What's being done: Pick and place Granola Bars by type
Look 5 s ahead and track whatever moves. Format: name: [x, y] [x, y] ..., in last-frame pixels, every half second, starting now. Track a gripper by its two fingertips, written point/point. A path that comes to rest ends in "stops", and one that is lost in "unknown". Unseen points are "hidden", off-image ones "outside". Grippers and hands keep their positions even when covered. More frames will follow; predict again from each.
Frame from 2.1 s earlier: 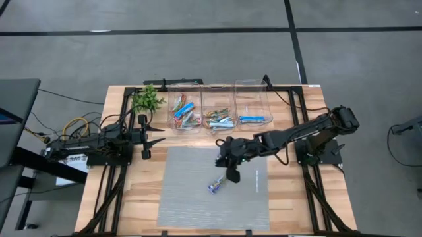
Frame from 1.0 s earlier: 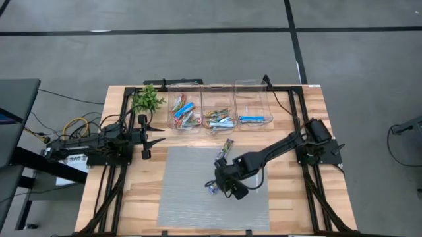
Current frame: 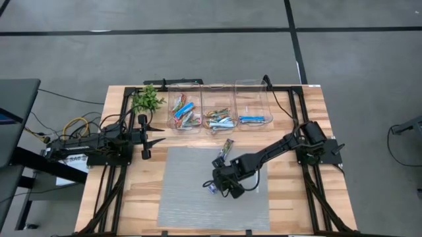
silver and blue granola bar: [218, 183] [216, 176] [211, 152] [222, 106] [242, 90] [250, 96] [250, 101] hidden hidden [251, 102] [251, 102]
robot's right gripper: [223, 184]/[218, 176] [220, 180]/[219, 179] [208, 156]/[208, 155] [219, 106]/[220, 105] [240, 91]/[241, 90] [251, 95]/[253, 94] [247, 98]/[253, 95] [228, 111]/[231, 106] [227, 132]/[223, 125] [229, 145]/[223, 136] [229, 154]/[223, 147]

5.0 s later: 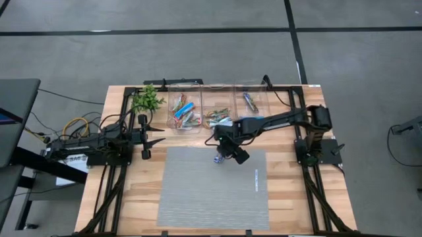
silver and blue granola bar: [224, 151] [224, 151] [224, 151] [224, 149] [223, 144] [231, 120] [243, 101] hidden [247, 103] stops
robot's right gripper: [229, 154]/[223, 147] [226, 153]/[221, 146] [228, 156]/[223, 150] [226, 152]/[223, 148] [223, 149]/[222, 148] [221, 126]/[221, 125] [243, 101]/[244, 99] [252, 95]/[254, 93] [249, 97]/[256, 92] [248, 142]/[248, 133] [261, 157]/[260, 149]

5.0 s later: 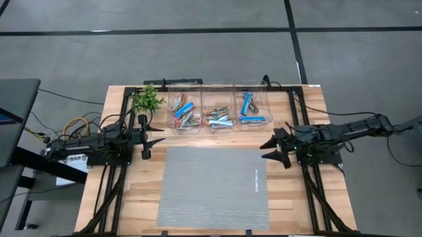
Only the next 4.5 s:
robot's right gripper: [261, 157]/[260, 149] [267, 162]/[263, 153] [267, 165]/[262, 156] [268, 162]/[264, 152] stops

